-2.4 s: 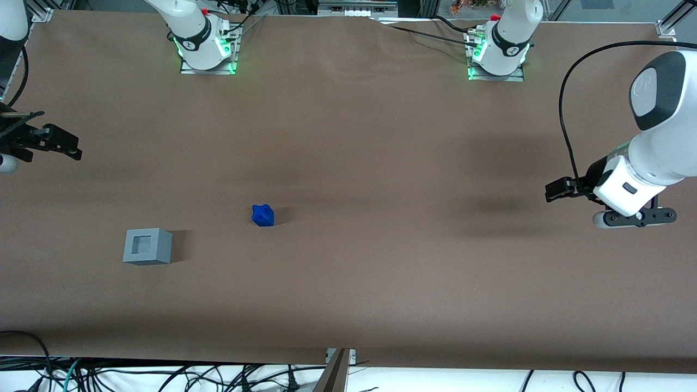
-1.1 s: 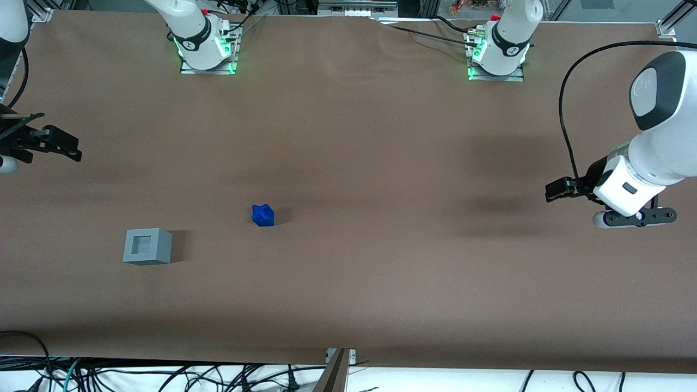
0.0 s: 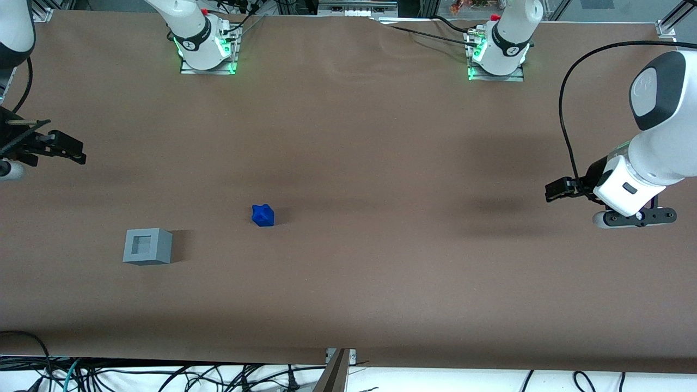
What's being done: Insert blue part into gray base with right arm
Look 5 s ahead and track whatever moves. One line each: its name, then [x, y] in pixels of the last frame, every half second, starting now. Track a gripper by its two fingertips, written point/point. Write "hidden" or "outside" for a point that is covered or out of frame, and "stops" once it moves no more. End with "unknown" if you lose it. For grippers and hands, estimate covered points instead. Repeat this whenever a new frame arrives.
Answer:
gripper: [38, 162]/[82, 161] [82, 179]/[123, 173] [134, 198]/[172, 192] [197, 215]/[232, 211] [231, 227]/[264, 226] [237, 226]/[268, 226] [240, 224]/[270, 225] [245, 218]/[274, 218] stops

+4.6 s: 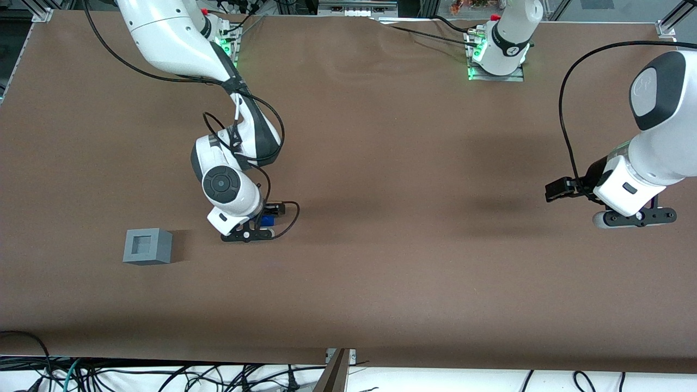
blue part: [262, 216] [262, 216] [262, 217] [220, 231] [160, 238] [130, 240] [122, 241] [125, 243] [127, 245] stops
gripper: [246, 215]/[276, 214] [249, 216]/[273, 214] [254, 217]/[269, 216] [209, 231]/[227, 231] [142, 236]/[161, 237] [108, 237]/[126, 238] [107, 239]/[126, 239] [115, 243]/[133, 243] stops

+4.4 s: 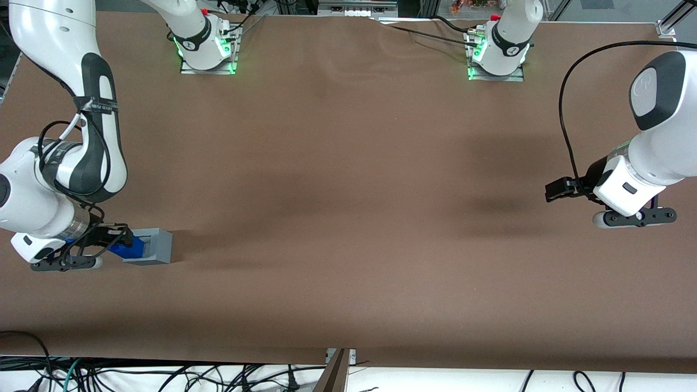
gripper: [111, 245]/[129, 244] [113, 244]/[131, 243] [117, 243]/[135, 242] [119, 242]/[137, 241] [119, 242]/[137, 241] [119, 242]/[137, 241] [119, 242]/[137, 241] stops

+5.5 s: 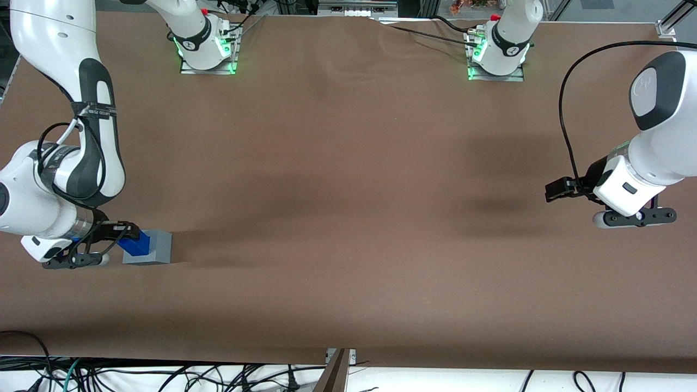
gripper: [120, 239]/[137, 237] [120, 239]/[137, 238] [119, 240]/[136, 238] [115, 242]/[133, 240] [113, 243]/[131, 241] [113, 244]/[130, 241] [110, 246]/[127, 243] [107, 245]/[125, 243] [104, 238]/[122, 235] [114, 229]/[132, 226] [106, 234]/[124, 230]

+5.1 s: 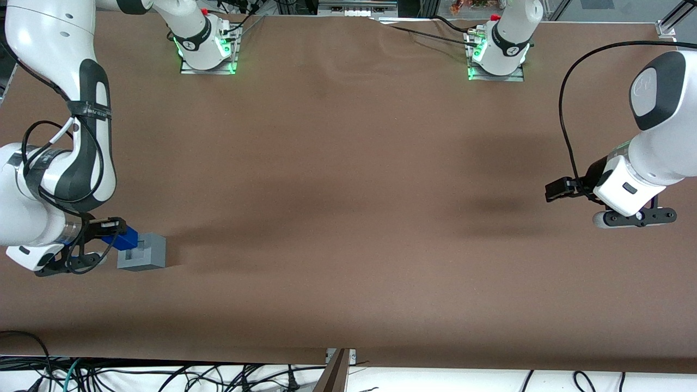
gripper: [105, 235]/[123, 231] [100, 241]/[119, 238] [102, 246]/[121, 242] [109, 246]/[128, 242] [110, 246]/[129, 242] [112, 247]/[130, 244] [113, 245]/[131, 243] [113, 244]/[130, 242] [109, 245]/[137, 242] [100, 253]/[134, 248] [89, 250]/[127, 242]

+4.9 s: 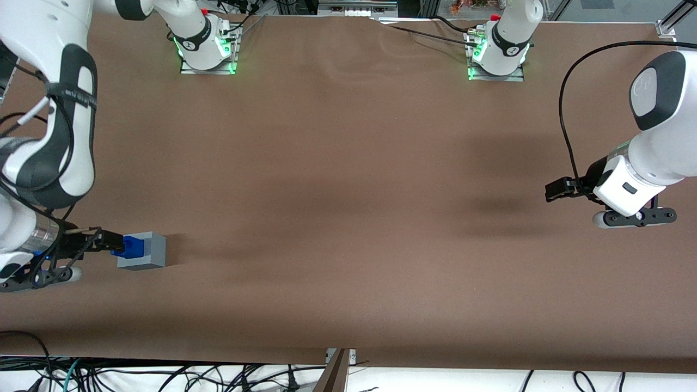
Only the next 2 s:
gripper: [84, 255]/[122, 249] [75, 241]/[119, 230] [13, 203]/[59, 196] [40, 162]/[81, 160] [40, 158]/[81, 157]

